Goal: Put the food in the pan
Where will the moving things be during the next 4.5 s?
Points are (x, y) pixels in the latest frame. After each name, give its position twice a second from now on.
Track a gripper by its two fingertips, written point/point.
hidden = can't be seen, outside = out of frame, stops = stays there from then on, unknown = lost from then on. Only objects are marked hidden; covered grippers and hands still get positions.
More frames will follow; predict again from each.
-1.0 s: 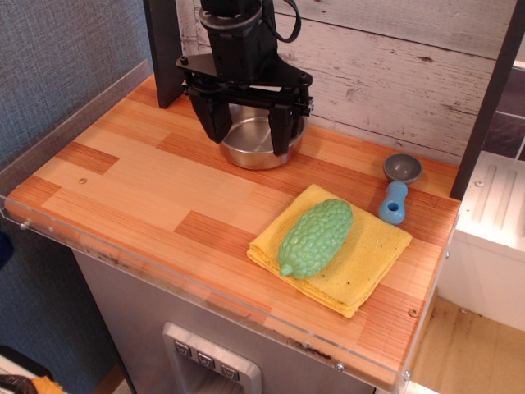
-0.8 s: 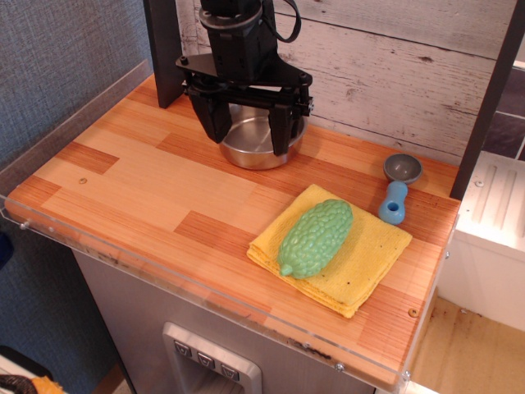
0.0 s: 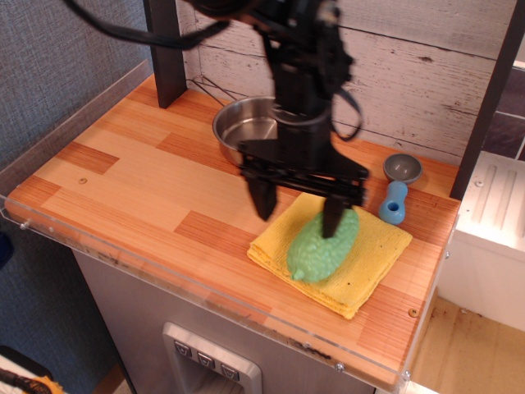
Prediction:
green toy bitter gourd: (323, 245) (305, 243) (301, 241) (253, 152) (226, 135) (245, 125) (256, 122) stops
yellow folded cloth: (330, 250) (317, 246) stops
black robot gripper: (265, 218)/(327, 236) (271, 237)/(333, 257) (275, 238)/(331, 259) (225, 153)/(281, 166) (200, 137)/(253, 146) (221, 130)/(271, 137) (221, 125)/(278, 131) (221, 116)/(283, 127) (219, 136)/(280, 151) (219, 138)/(281, 152)

